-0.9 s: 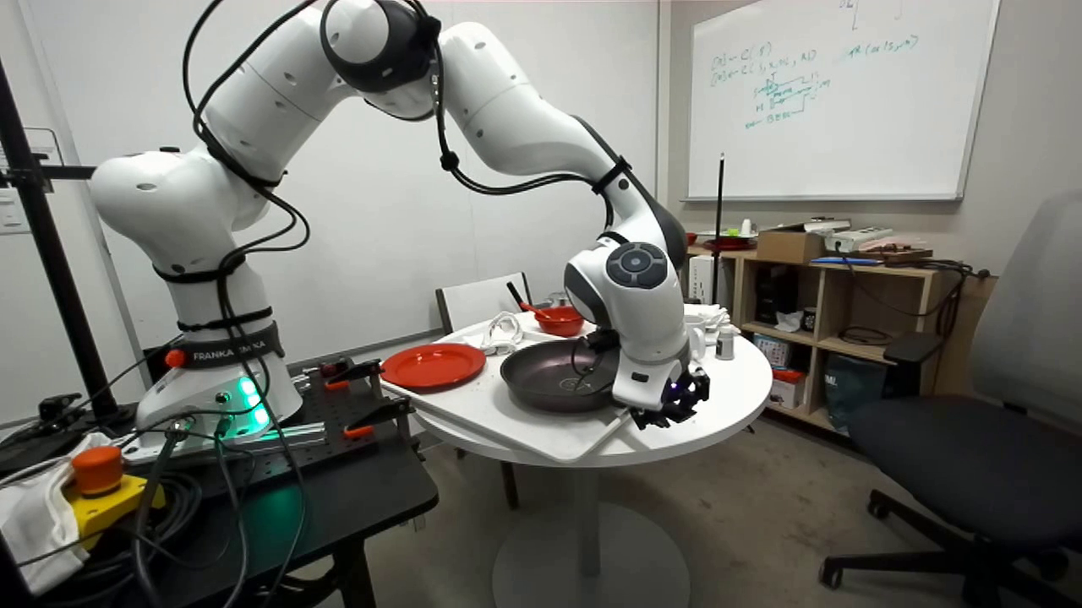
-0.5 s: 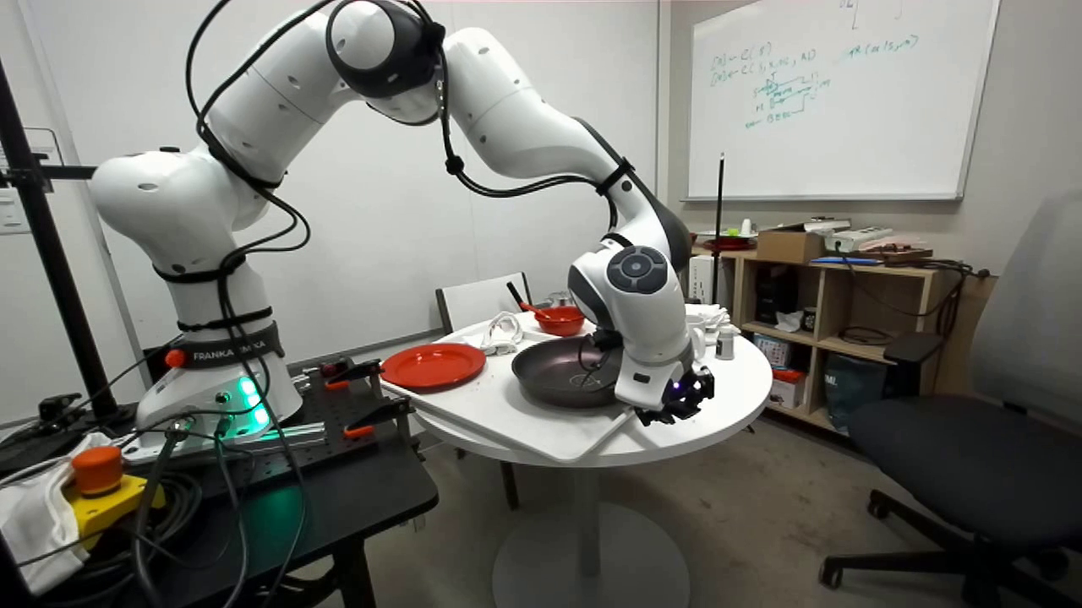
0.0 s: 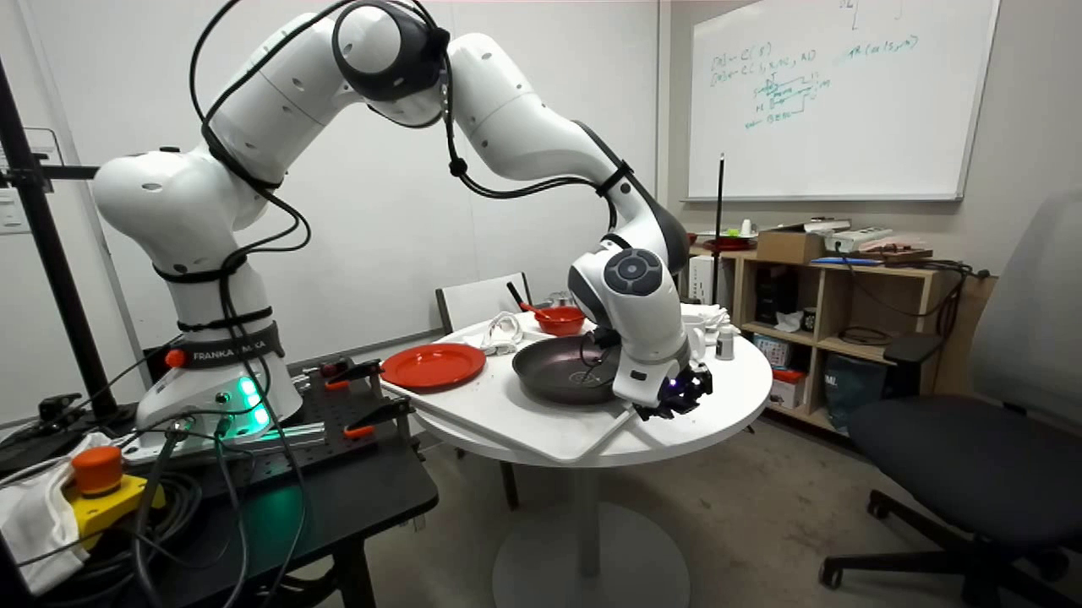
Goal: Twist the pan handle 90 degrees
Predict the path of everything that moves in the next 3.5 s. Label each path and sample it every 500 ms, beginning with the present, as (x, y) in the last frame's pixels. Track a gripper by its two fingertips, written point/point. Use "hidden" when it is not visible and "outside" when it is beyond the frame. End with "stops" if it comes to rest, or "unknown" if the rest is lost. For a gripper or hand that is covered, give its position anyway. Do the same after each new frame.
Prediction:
gripper: (669, 418)/(685, 412) (669, 418)/(685, 411) (667, 415)/(704, 400) (667, 415)/(715, 395) (667, 417)/(716, 394) (662, 417)/(712, 386) (637, 426)/(675, 379) (588, 426)/(611, 378)

